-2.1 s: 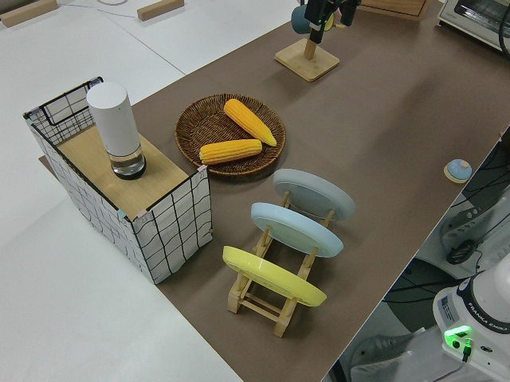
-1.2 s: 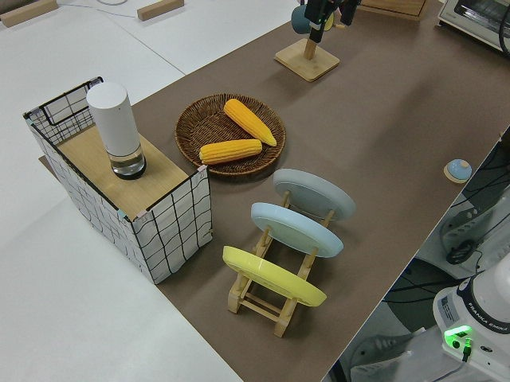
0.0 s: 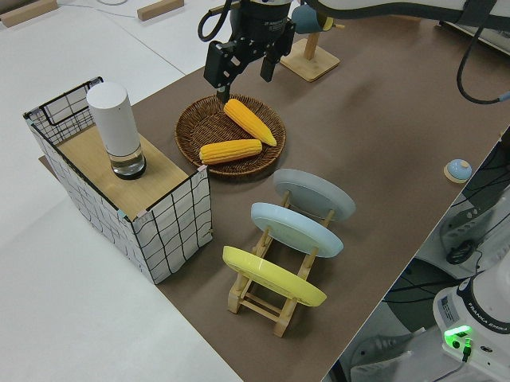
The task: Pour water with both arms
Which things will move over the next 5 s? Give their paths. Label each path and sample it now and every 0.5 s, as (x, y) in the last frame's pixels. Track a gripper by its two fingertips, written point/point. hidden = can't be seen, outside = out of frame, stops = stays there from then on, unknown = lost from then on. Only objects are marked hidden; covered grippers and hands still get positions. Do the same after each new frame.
white and clear water bottle: (116, 130) (116, 130) (116, 130) (116, 130) (116, 130) (115, 130) (115, 130) (126, 97) (137, 65) (193, 37) (245, 31)
pink mug: hidden hidden (342, 2) (342, 2) (342, 2) (341, 1) (341, 0) hidden hidden (394, 19) (390, 46)
robot's left gripper: (258, 82)/(218, 102) (214, 103)/(169, 125) (174, 113)/(129, 138) (152, 122)/(109, 148) (140, 127)/(99, 154) (131, 131)/(103, 149) (130, 130)/(103, 148) (126, 108)/(99, 127) (157, 65)/(132, 85) (208, 30)/(188, 47) (261, 27)/(243, 44)
robot's right gripper: outside outside/(360, 3) outside/(344, 4) outside outside outside outside outside outside outside (404, 37)/(403, 38)

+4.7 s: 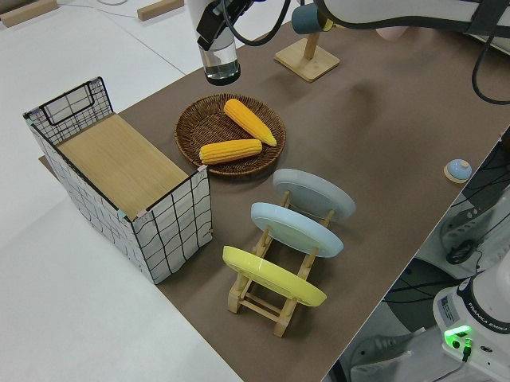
white and clear water bottle: (211, 28) (262, 33) (302, 42) (324, 55) (345, 68) (363, 76) (376, 78) (388, 80) (392, 89) (395, 98) (398, 106)
pink mug: (394, 19) (389, 59) (382, 88) (372, 100) (363, 113) (358, 119) stops
robot's left gripper: (227, 27)/(208, 45) (276, 27)/(259, 43) (322, 48)/(307, 63) (353, 68)/(339, 82) (364, 79)/(350, 93) (364, 79)/(350, 93) (375, 77)/(361, 90) (397, 86)/(381, 98) (406, 96)/(391, 107) (406, 105)/(391, 116) (406, 107)/(392, 118)
robot's right gripper: (403, 11)/(403, 12) (403, 52)/(402, 53) (389, 90)/(388, 91) (375, 108)/(374, 109) (375, 109)/(365, 112) (387, 87)/(367, 90) (420, 25)/(399, 26) outside outside outside outside

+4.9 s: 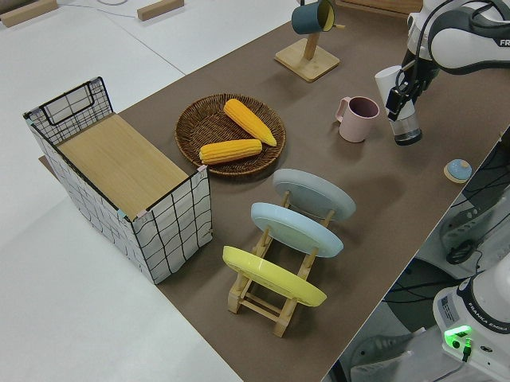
white and clear water bottle: (398, 105) (398, 108) (397, 110) (396, 112) (397, 113) (398, 111) (399, 110) (400, 109) (398, 110) (397, 112) (388, 110)

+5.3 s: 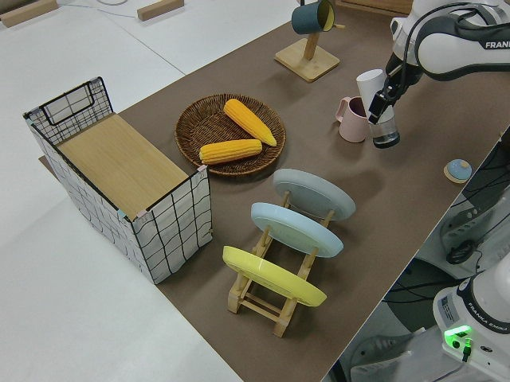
white and clear water bottle: (378, 108) (335, 79) (292, 50) (247, 24) (167, 41) (141, 67) (123, 96) (122, 112) (123, 127) (124, 139) (124, 140)
robot's left gripper: (384, 111)/(371, 123) (340, 99)/(329, 112) (298, 49)/(286, 65) (250, 26)/(235, 40) (172, 46)/(150, 61) (145, 73)/(118, 91) (137, 102)/(108, 120) (142, 122)/(115, 141) (142, 137)/(115, 154) (140, 139)/(112, 156) (145, 129)/(102, 156)

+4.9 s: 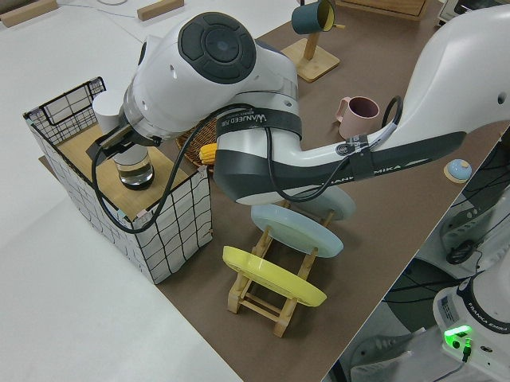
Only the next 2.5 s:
robot's left gripper: (144, 128)/(101, 154) (160, 137)/(120, 169) (193, 112)/(154, 144) (253, 54)/(223, 81) (297, 25)/(269, 46) (332, 20)/(303, 35)

